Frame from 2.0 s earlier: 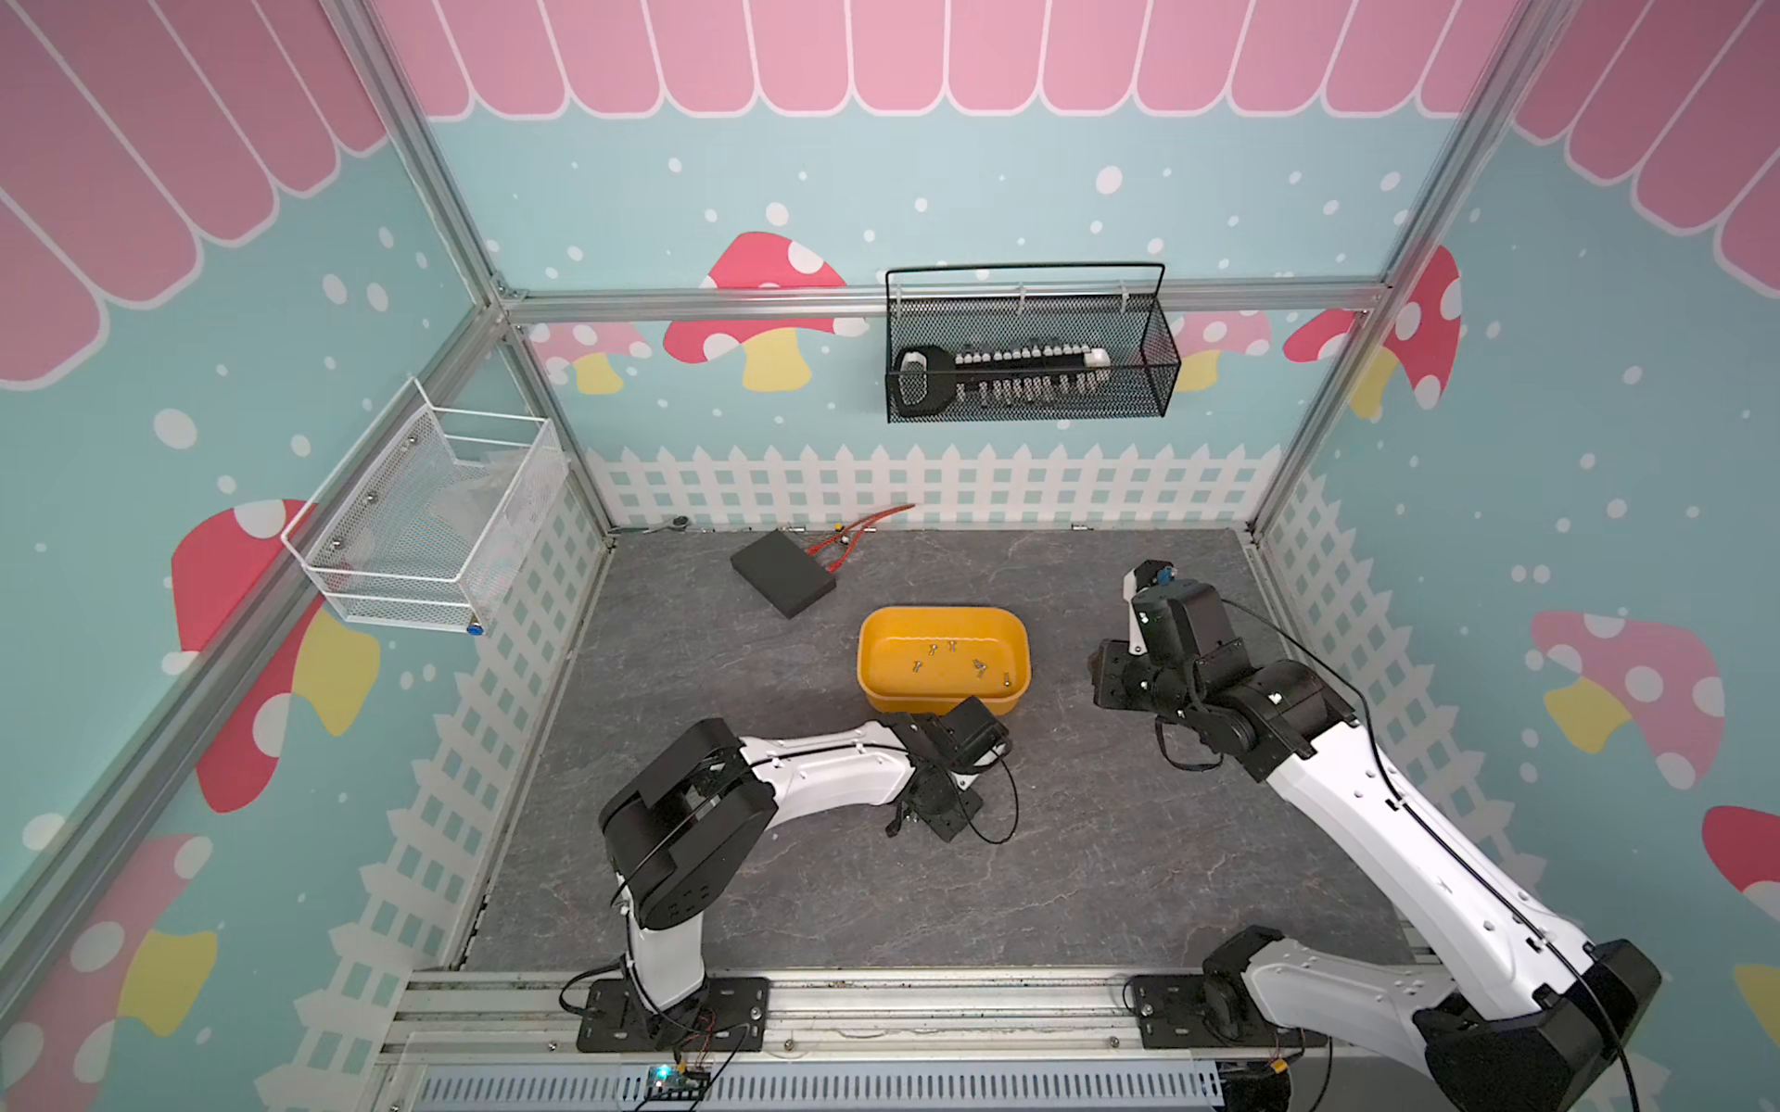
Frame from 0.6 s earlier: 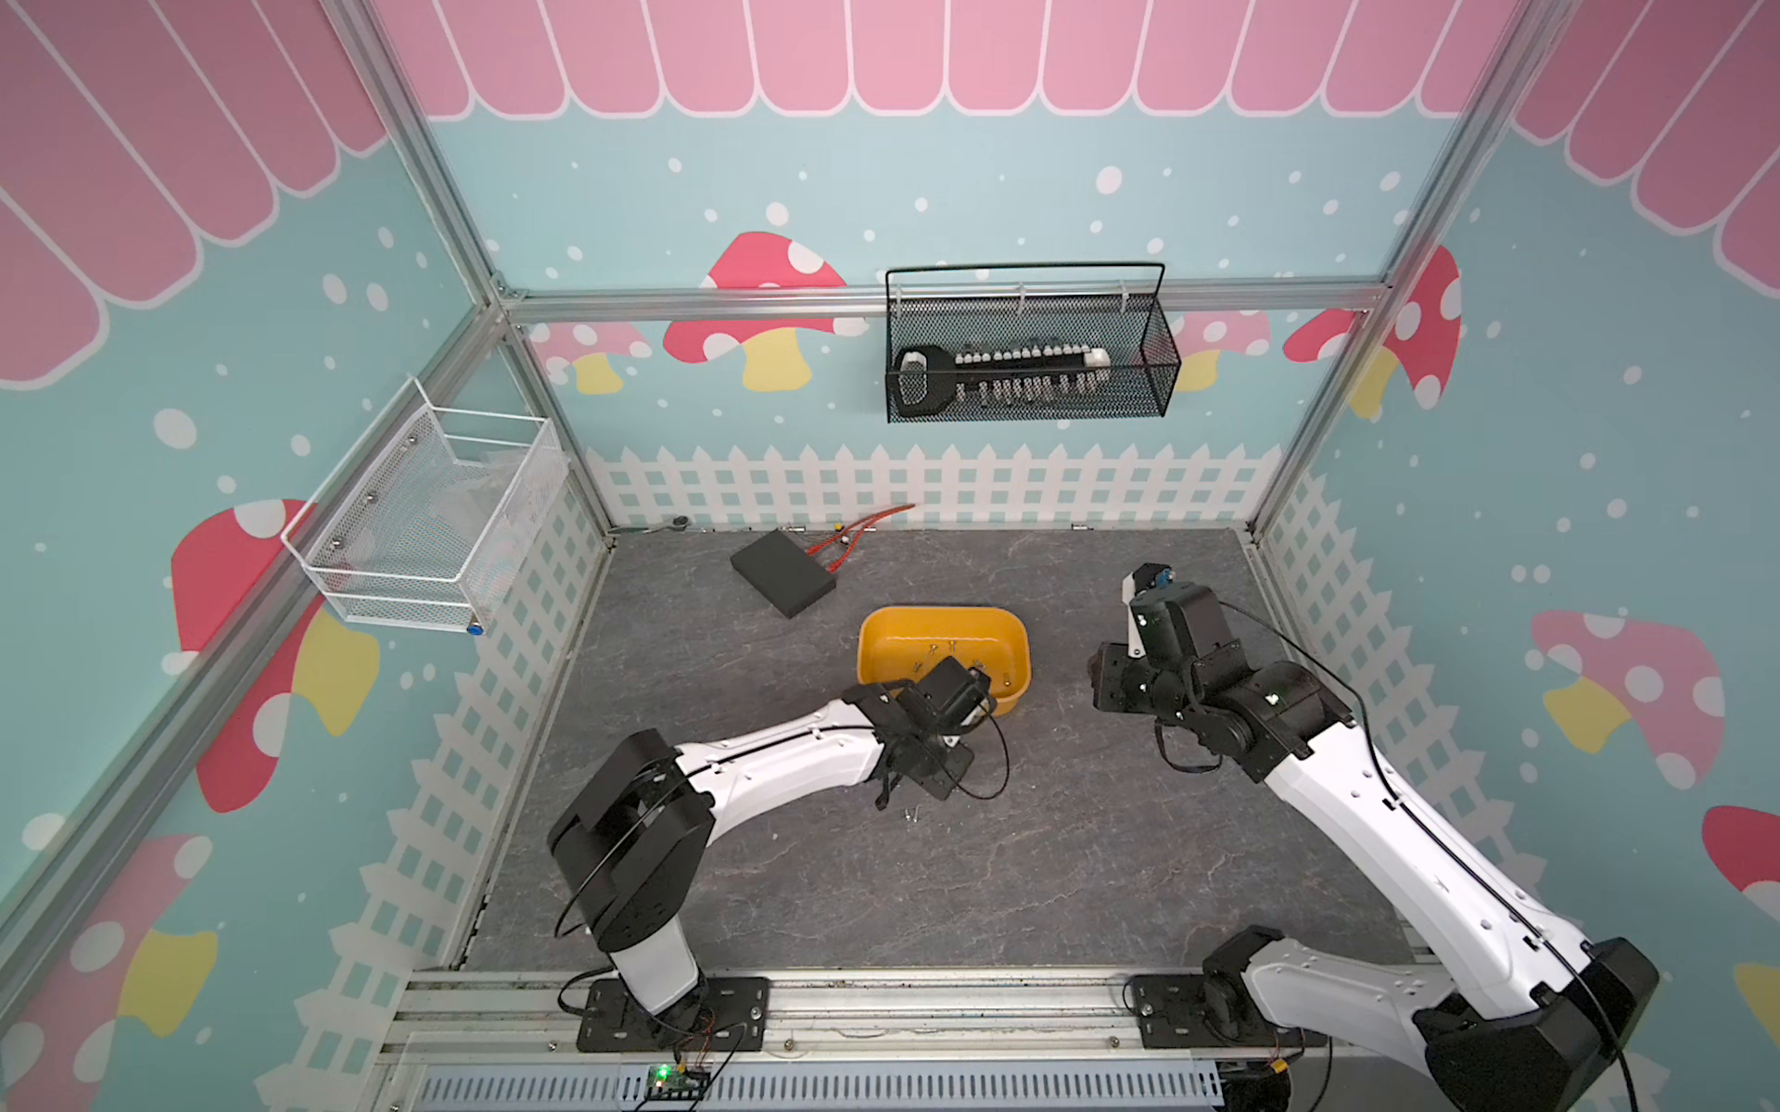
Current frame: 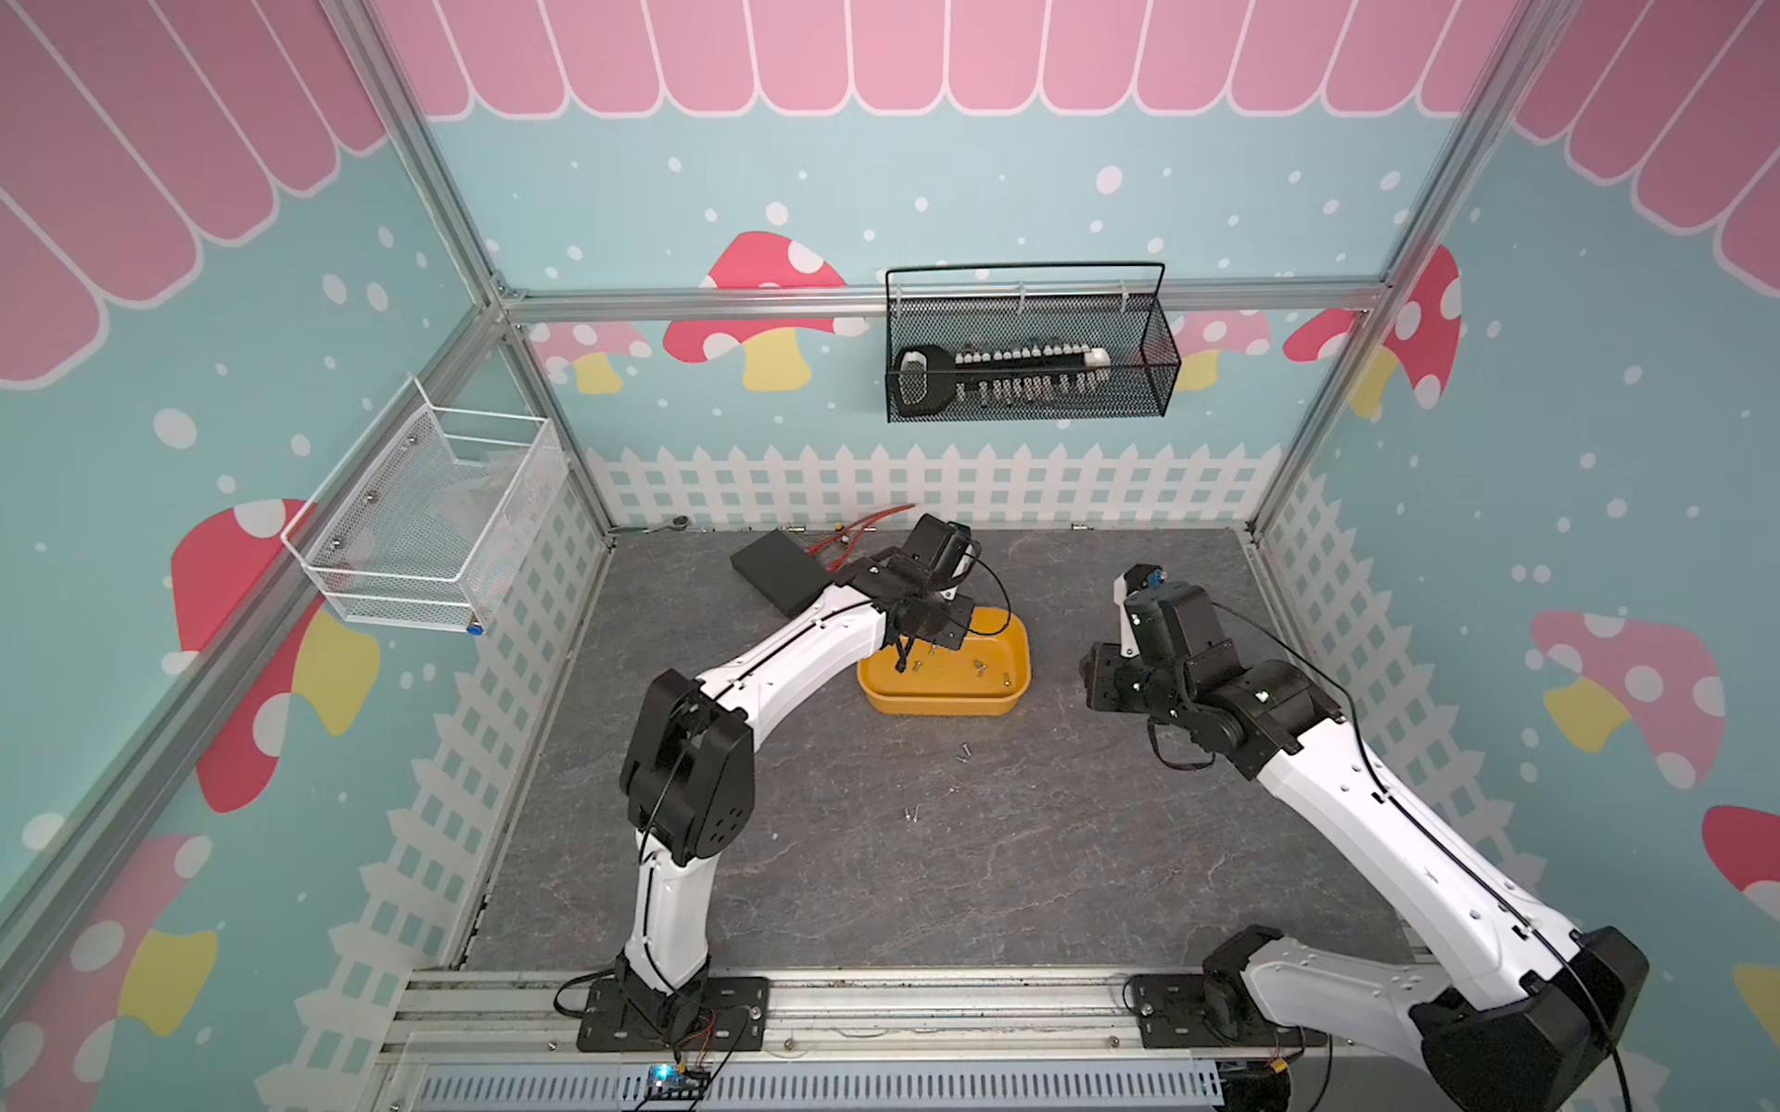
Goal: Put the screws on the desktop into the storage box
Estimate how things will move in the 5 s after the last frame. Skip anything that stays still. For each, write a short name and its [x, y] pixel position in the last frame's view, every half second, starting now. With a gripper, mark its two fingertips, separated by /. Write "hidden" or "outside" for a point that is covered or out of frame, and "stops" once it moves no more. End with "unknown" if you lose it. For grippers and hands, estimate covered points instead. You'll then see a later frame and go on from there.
robot's left gripper: [949, 620]/[949, 620] [940, 645]/[940, 645] [918, 654]/[918, 654] [911, 660]/[916, 661] [909, 638]/[925, 641] [859, 613]/[882, 616] [829, 666]/[852, 669] stops
robot's right gripper: [1083, 665]/[1108, 667] [1074, 668]/[1098, 670] [1073, 670]/[1097, 672] [1072, 670]/[1097, 672] [1067, 672]/[1092, 673] [1007, 710]/[1027, 706] [978, 753]/[1001, 747] [960, 750]/[983, 743] stops

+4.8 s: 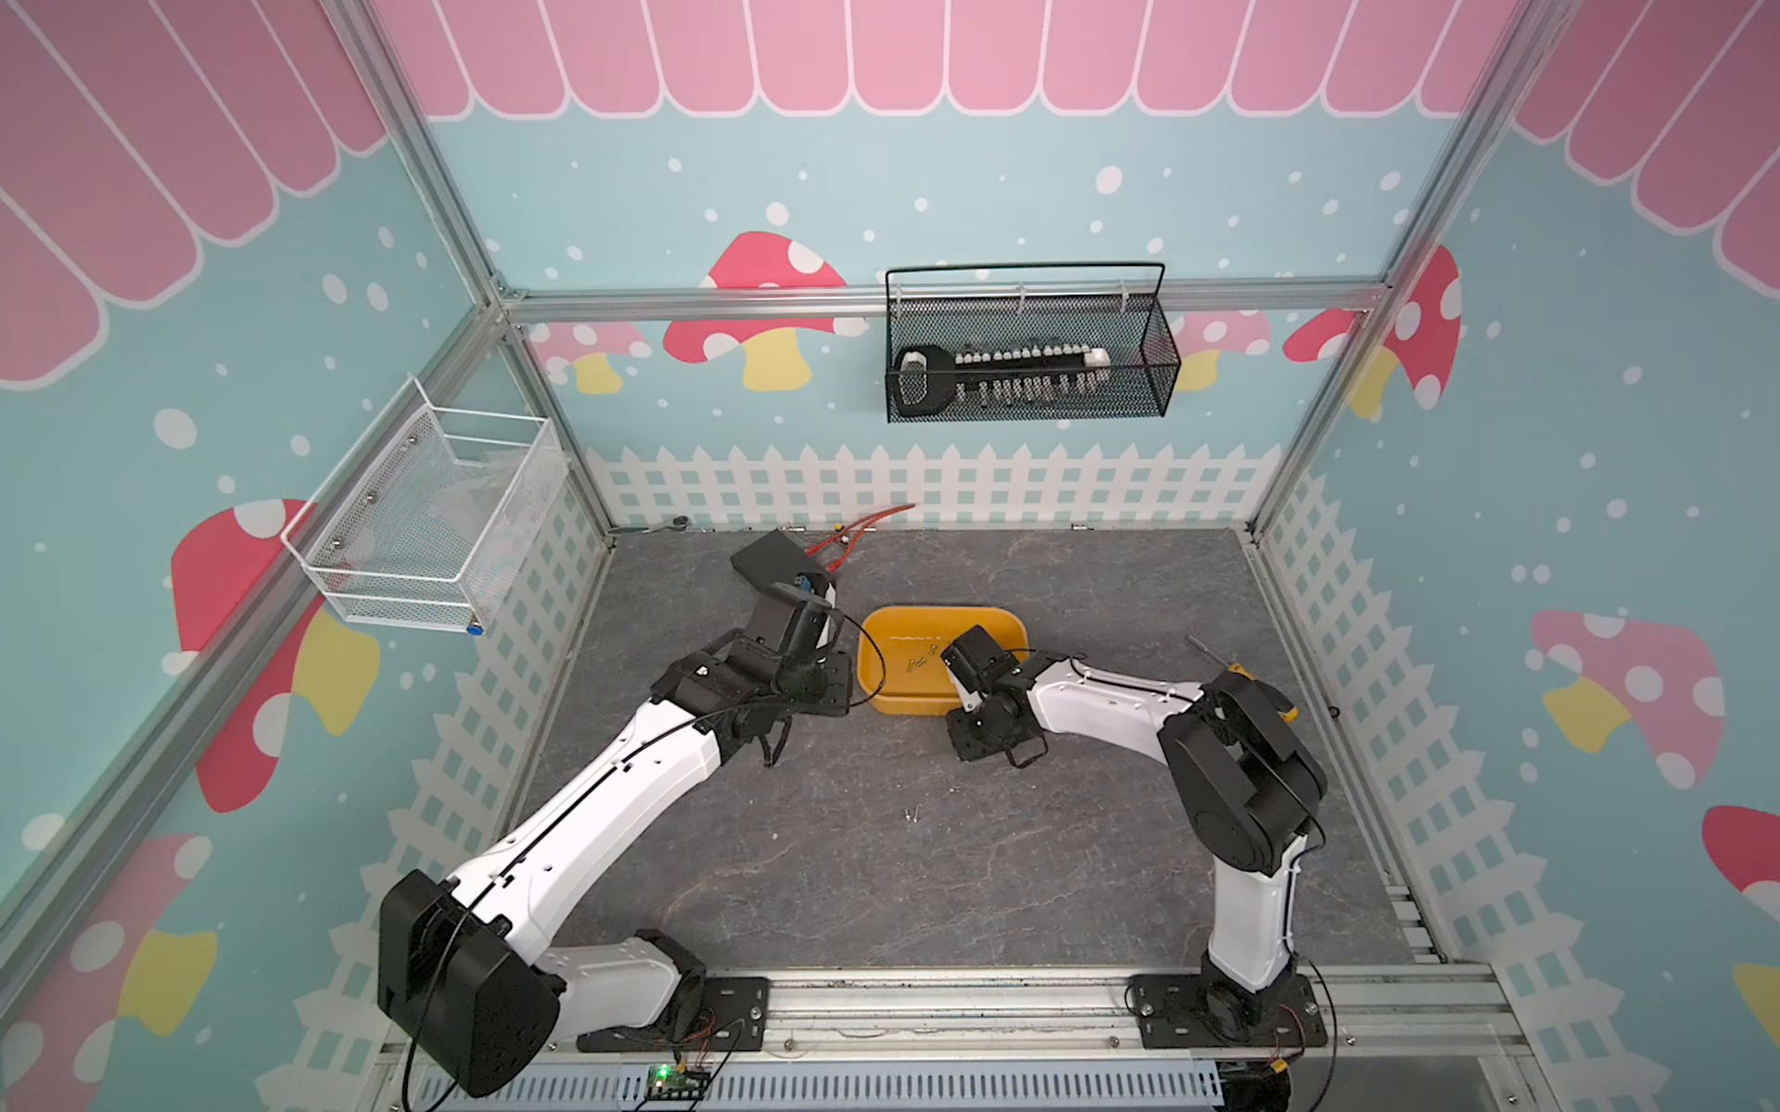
robot's right gripper: [963, 745]/[977, 741] [967, 743]/[973, 741] [974, 729]/[980, 727] [981, 720]/[991, 717] [965, 752]/[985, 743] [958, 772]/[982, 758] [958, 766]/[973, 756] [967, 762]/[970, 759] [939, 650]/[943, 648] [964, 642]/[968, 641] [975, 662]/[979, 660]

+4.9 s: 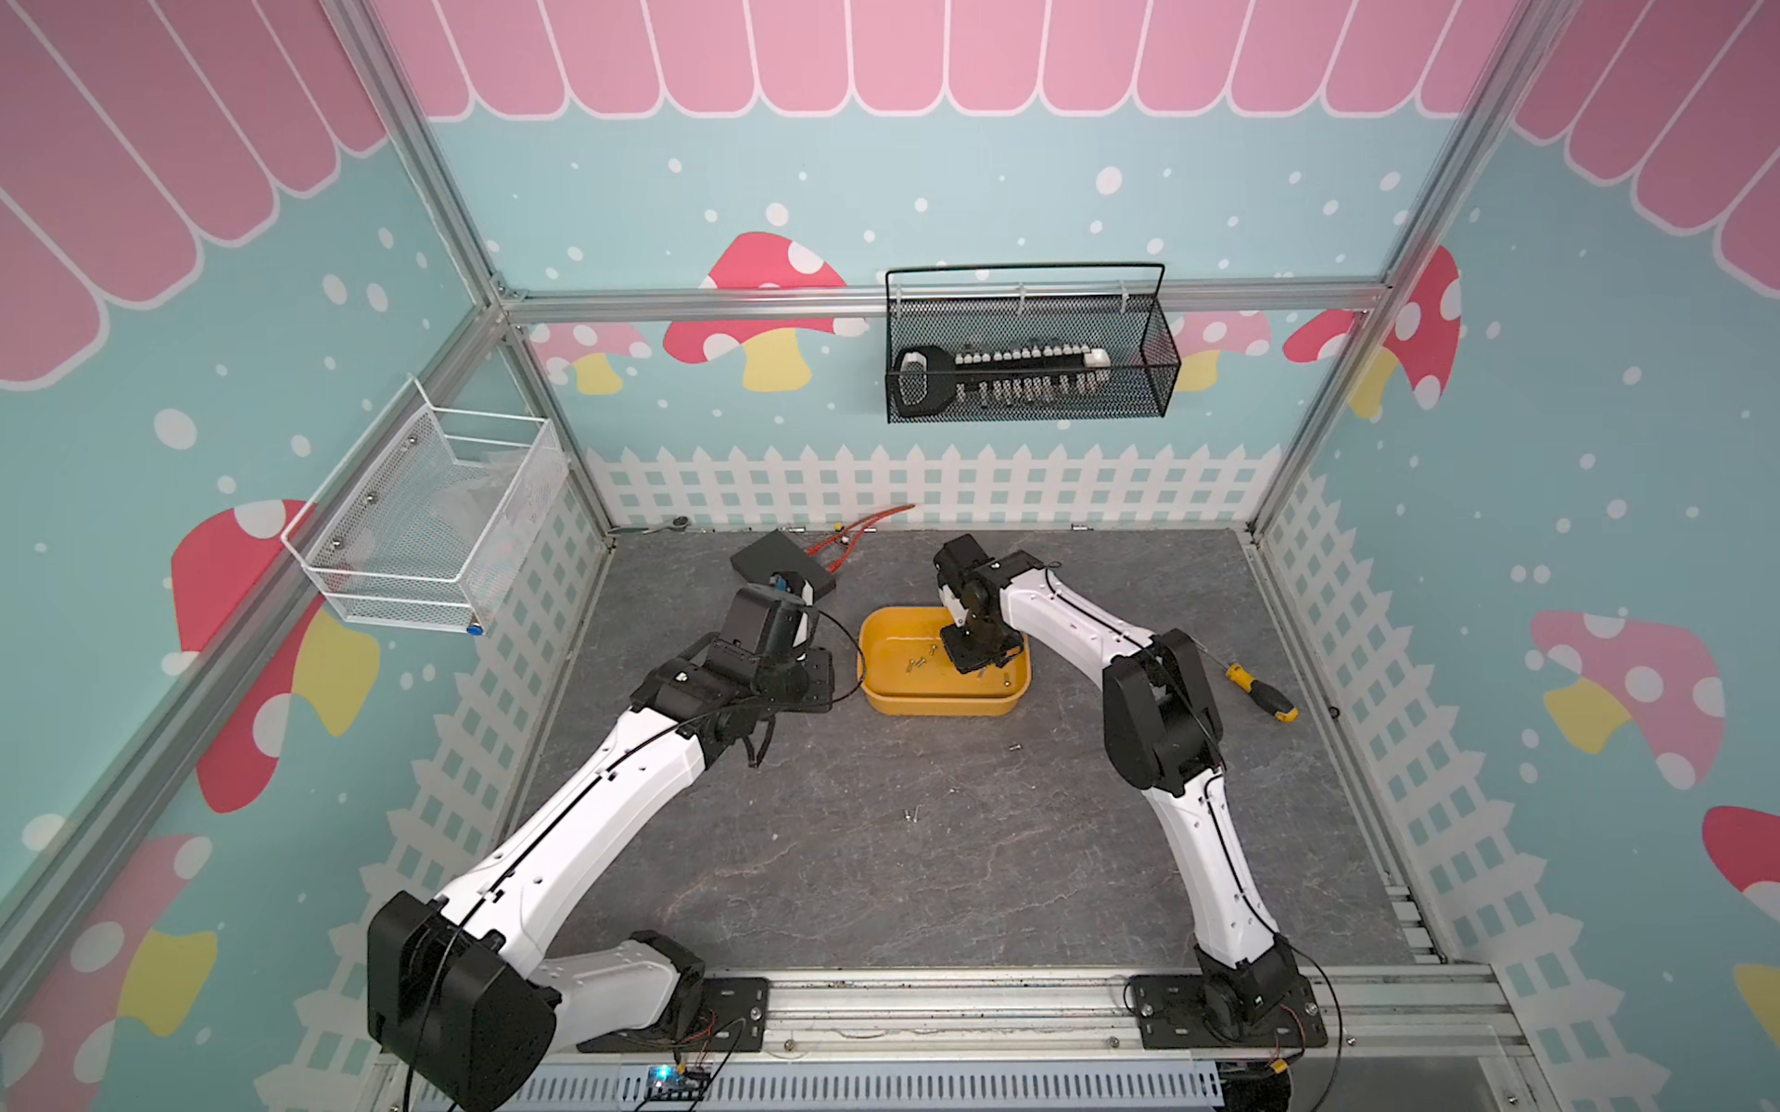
robot's left gripper: [810, 670]/[830, 671] [809, 670]/[829, 670] [828, 678]/[848, 680] [946, 756]/[973, 768] [1002, 748]/[1029, 761] [1017, 742]/[1044, 755] [1004, 743]/[1031, 756] [1006, 746]/[1026, 756] [1012, 749]/[1019, 753] [1015, 752]/[1015, 752] [1007, 723]/[1022, 729]
robot's right gripper: [972, 660]/[976, 659] [972, 659]/[986, 654] [984, 578]/[1003, 572] [1066, 605]/[1090, 602] [1094, 607]/[1121, 604] stops

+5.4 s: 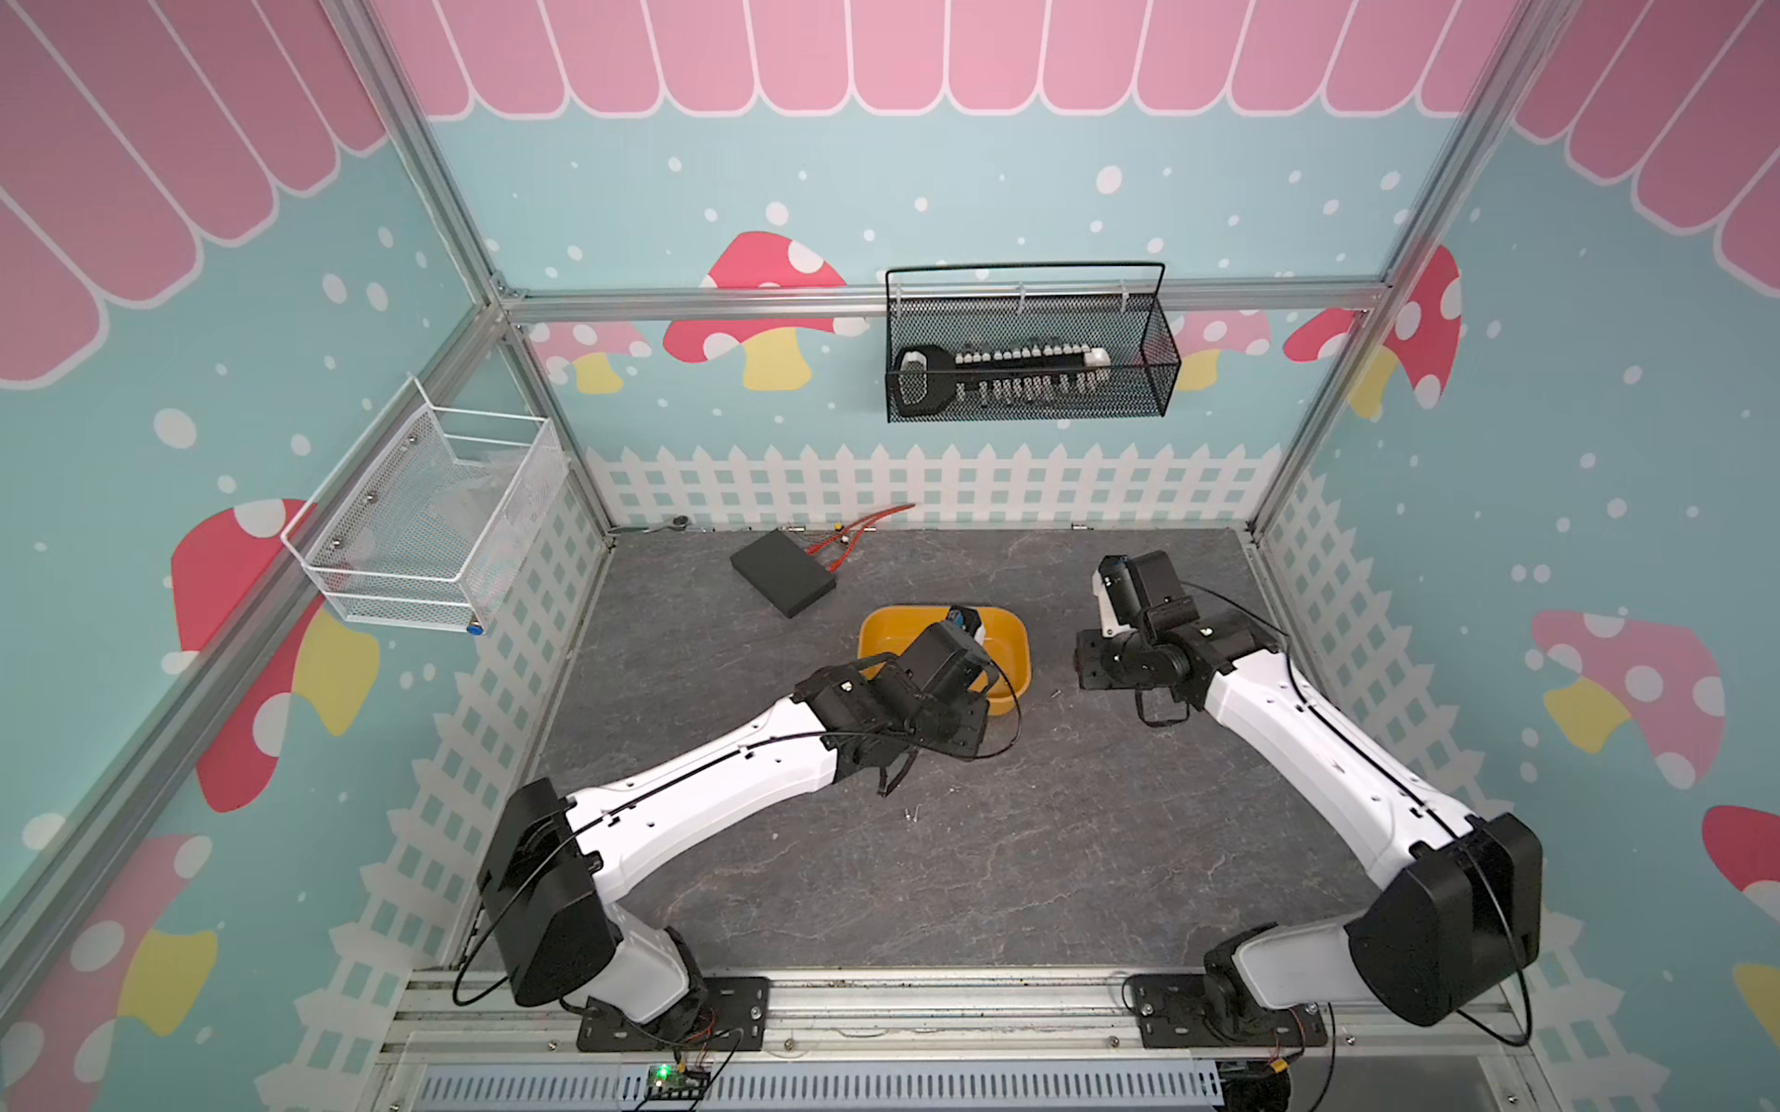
robot's left gripper: [957, 710]/[981, 717] [908, 714]/[931, 719] [893, 712]/[917, 717] [893, 712]/[917, 717] [894, 714]/[918, 719] [895, 715]/[918, 720] [895, 715]/[918, 720] [895, 715]/[918, 720] [850, 681]/[873, 682] [827, 678]/[850, 678] [826, 686]/[850, 686]
robot's right gripper: [1076, 661]/[1108, 660] [1046, 676]/[1073, 681] [1047, 694]/[1070, 696] [1051, 708]/[1074, 708] [1051, 698]/[1067, 696] [1051, 704]/[1070, 701] [1056, 709]/[1065, 708] [1067, 699]/[1072, 698] [1022, 593]/[1026, 592] [971, 644]/[975, 643] [971, 676]/[976, 674]

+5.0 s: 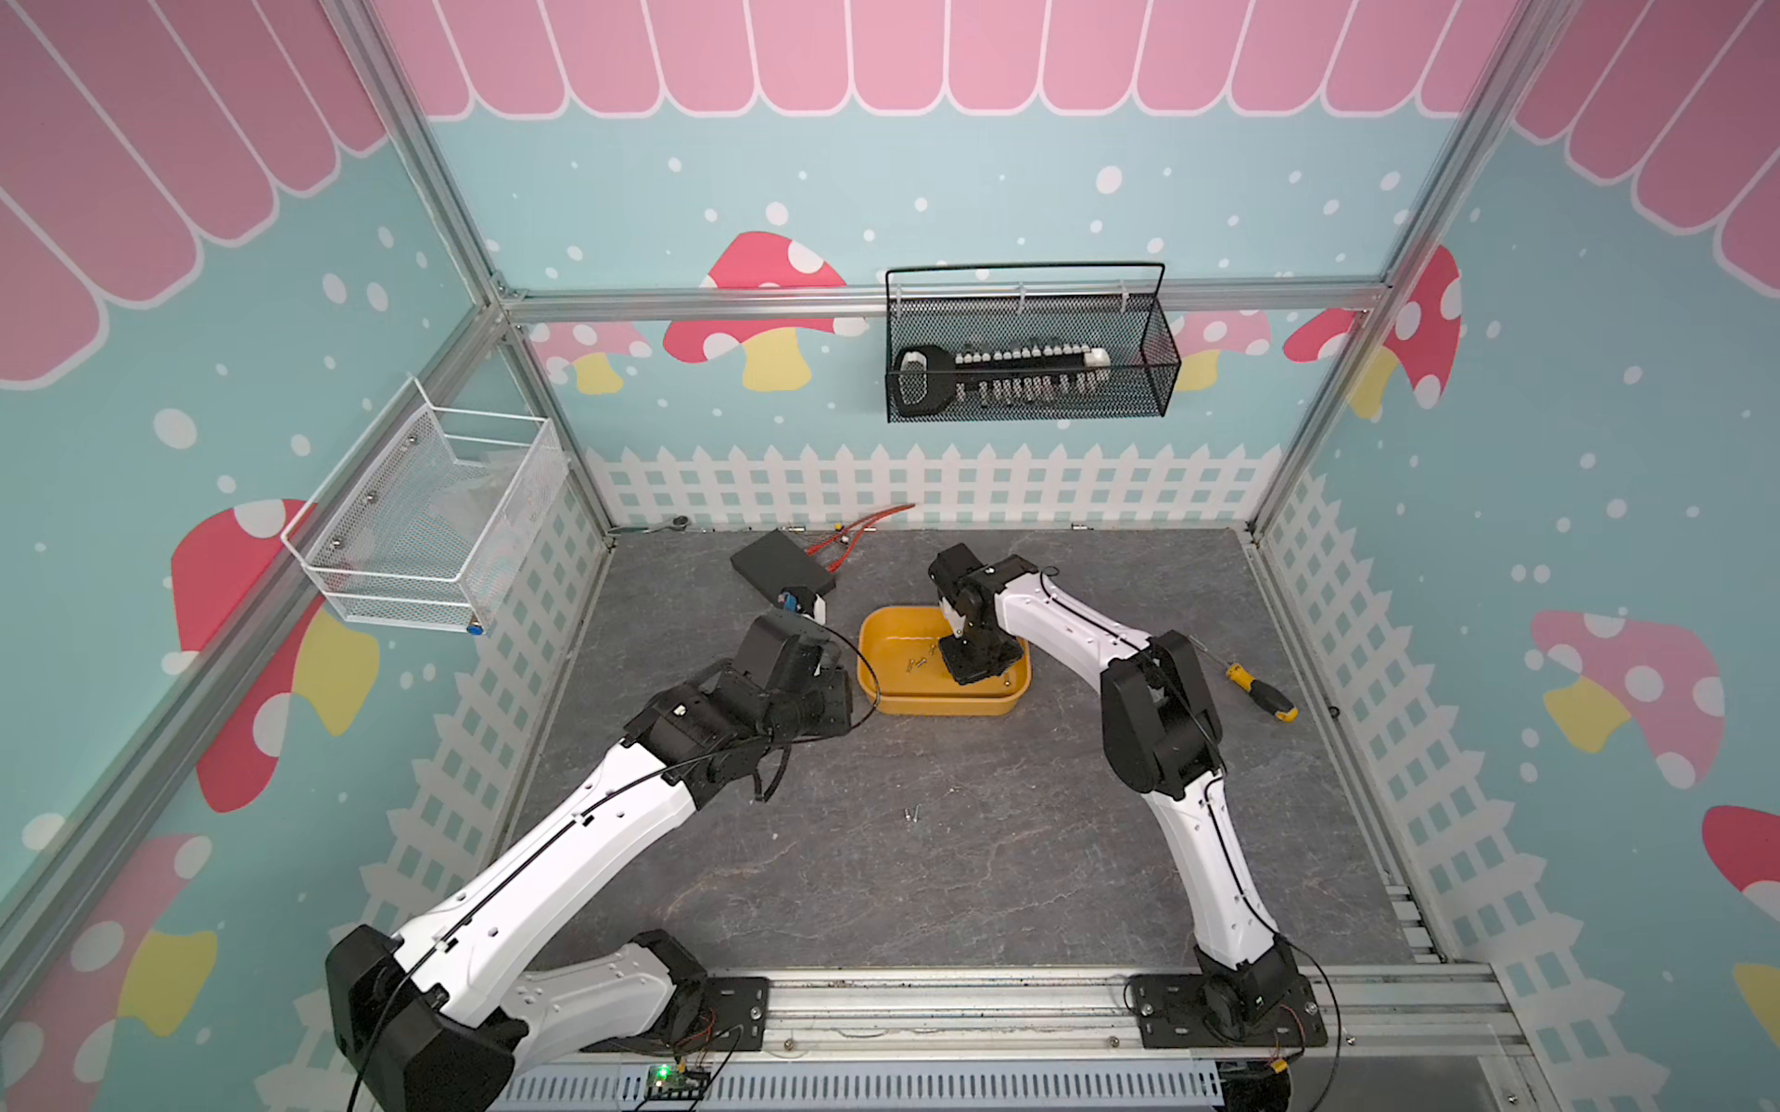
robot's left gripper: [826, 686]/[850, 686] [834, 700]/[858, 701] [879, 793]/[903, 795] [885, 821]/[909, 821] [890, 819]/[914, 819] [894, 815]/[918, 815] [884, 811]/[906, 811] [881, 814]/[903, 814] [890, 820]/[912, 820] stops
robot's right gripper: [971, 676]/[976, 674] [965, 666]/[983, 659] [1006, 561]/[1032, 555] [1060, 602]/[1087, 597] [1076, 604]/[1104, 599] stops

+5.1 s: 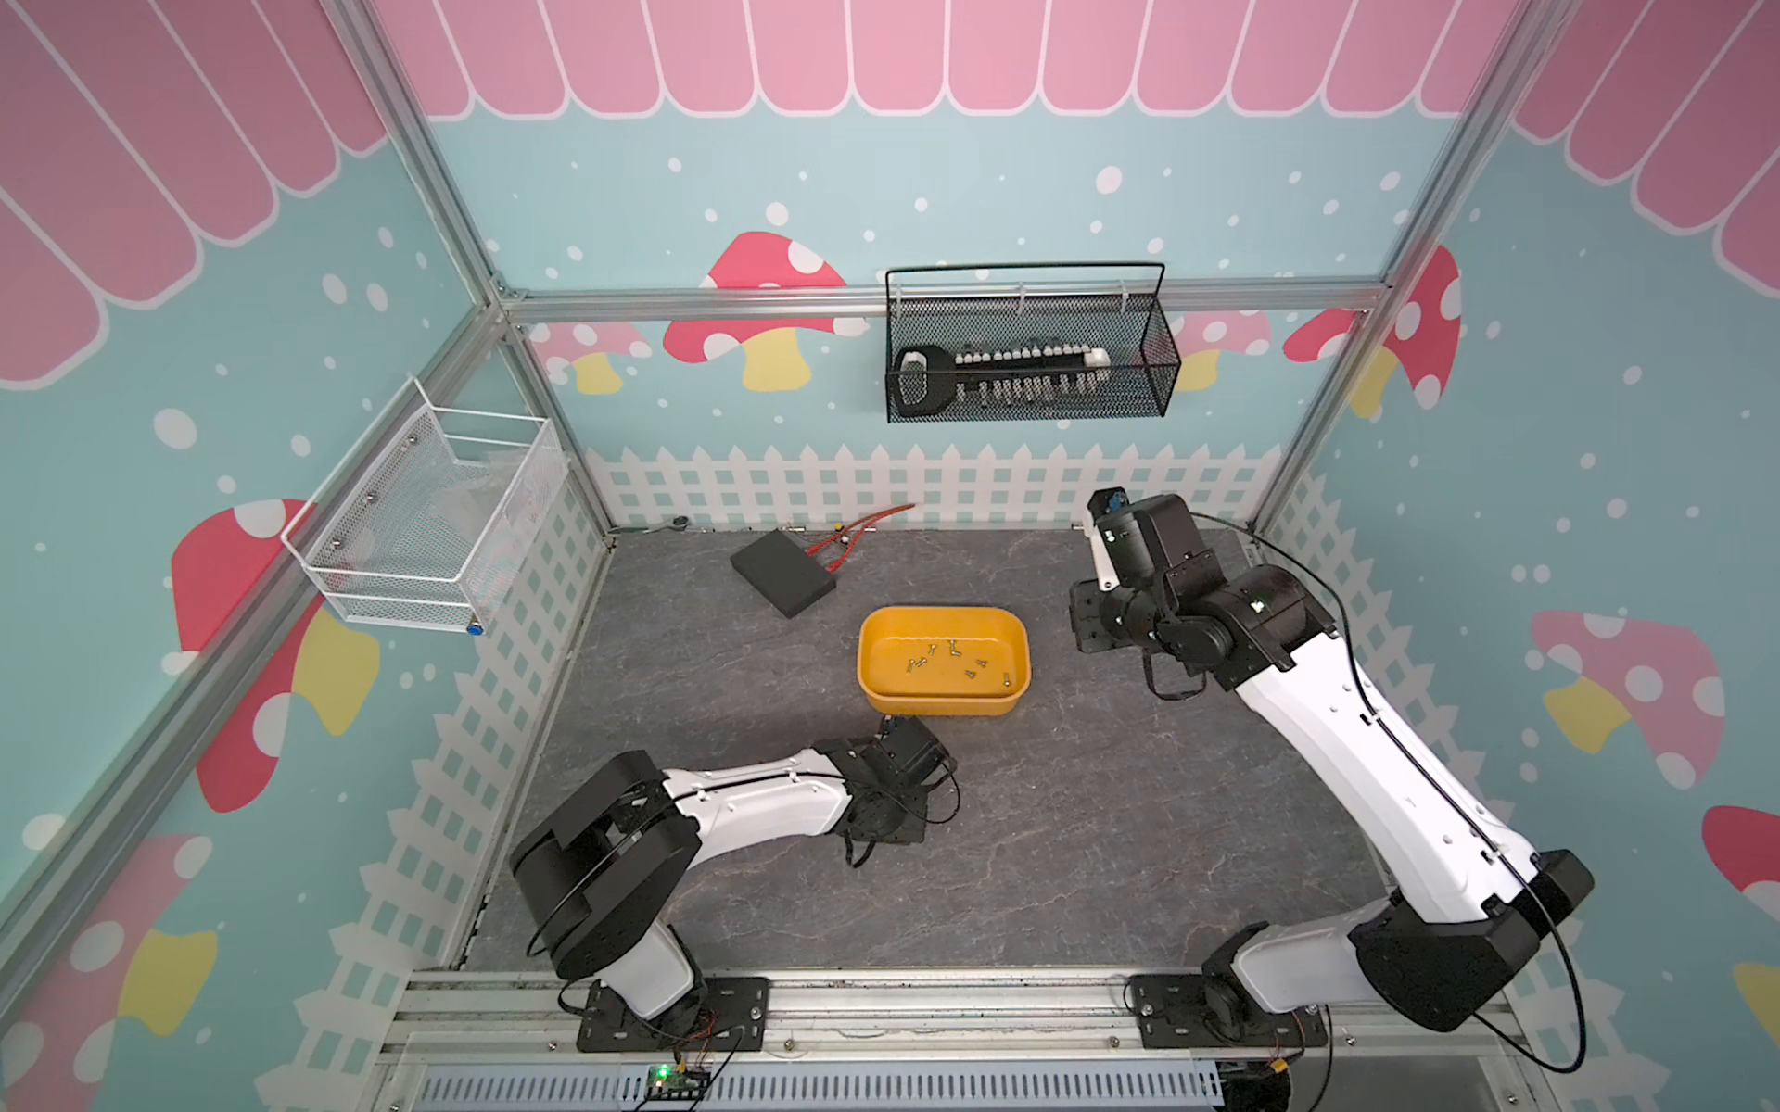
robot's left gripper: [894, 824]/[906, 825] [895, 825]/[900, 825] [896, 784]/[896, 784] [920, 657]/[920, 657] [922, 648]/[922, 648] [894, 647]/[918, 648] [855, 678]/[879, 678] [845, 685]/[869, 685] stops
robot's right gripper: [1076, 606]/[1104, 601] [1076, 606]/[1104, 601] [1076, 606]/[1103, 601] [1075, 604]/[1103, 599] [1073, 603]/[1101, 598] [1064, 674]/[1091, 671] [1040, 707]/[1064, 705] [1027, 718]/[1050, 715] [1018, 710]/[1044, 703] stops

